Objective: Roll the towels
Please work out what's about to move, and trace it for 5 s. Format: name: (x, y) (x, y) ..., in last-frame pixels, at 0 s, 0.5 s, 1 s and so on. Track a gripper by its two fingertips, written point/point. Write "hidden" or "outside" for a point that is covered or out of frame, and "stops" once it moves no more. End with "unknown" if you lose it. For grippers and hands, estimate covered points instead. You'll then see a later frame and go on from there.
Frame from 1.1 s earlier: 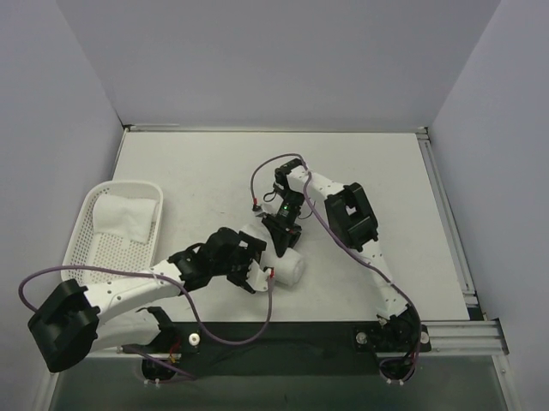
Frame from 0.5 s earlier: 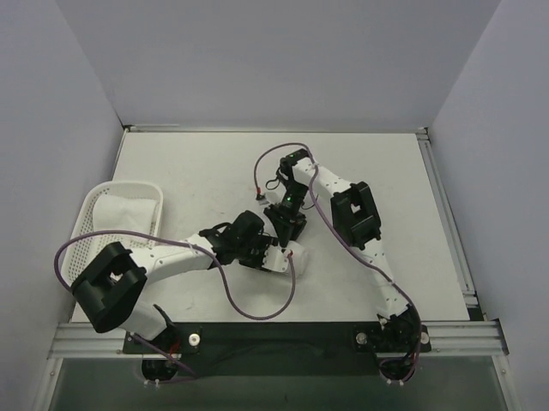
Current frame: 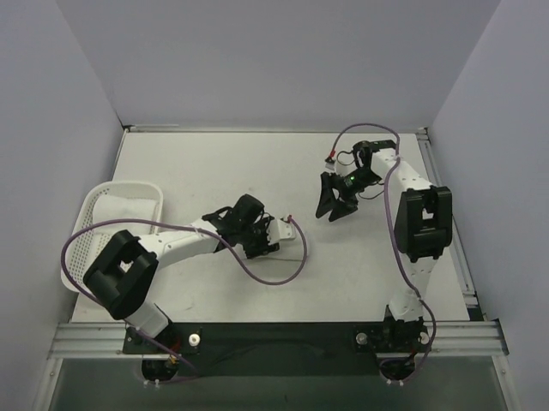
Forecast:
rolled white towel: (276, 246) (275, 241) (274, 248) (274, 248) (274, 247) (274, 241) (224, 220) (149, 198) (123, 219) (115, 232) (115, 241)
robot's left gripper: (264, 240)/(266, 254) (264, 237)/(268, 251) (259, 243)/(260, 271) (264, 236)/(263, 265) (269, 230)/(269, 256) (270, 230)/(270, 245) (228, 213)/(229, 227) (114, 182)/(121, 199) (104, 213)/(105, 229) (110, 230)/(110, 244) (120, 232)/(119, 245)
robot's right gripper: (317, 217)/(328, 220) (295, 236)/(301, 238) (295, 240)/(296, 241) (295, 240)/(296, 241) (295, 239)/(297, 240) (295, 227)/(305, 236) (325, 207)/(338, 216) (329, 213)/(344, 222) (330, 216)/(346, 224) (329, 220)/(346, 226) (327, 224)/(344, 230)

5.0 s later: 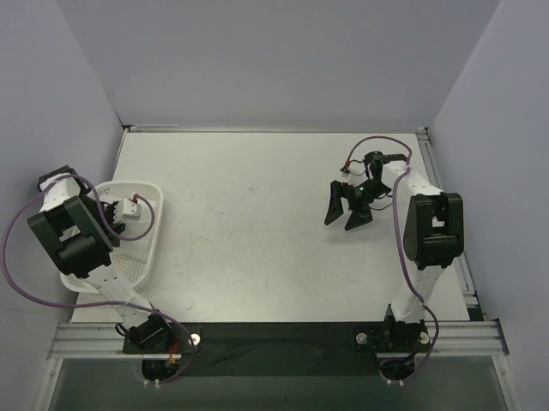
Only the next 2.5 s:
robot's left gripper: (120, 232)/(119, 245) (122, 235)/(120, 247) (120, 223)/(117, 246) (110, 208)/(108, 235) (155, 153)/(165, 182) (224, 188)/(244, 198)
robot's right gripper: (327, 224)/(344, 229) (327, 226)/(345, 231) (327, 225)/(345, 230) (325, 221)/(342, 226) (332, 208)/(349, 213) (340, 205)/(363, 207)

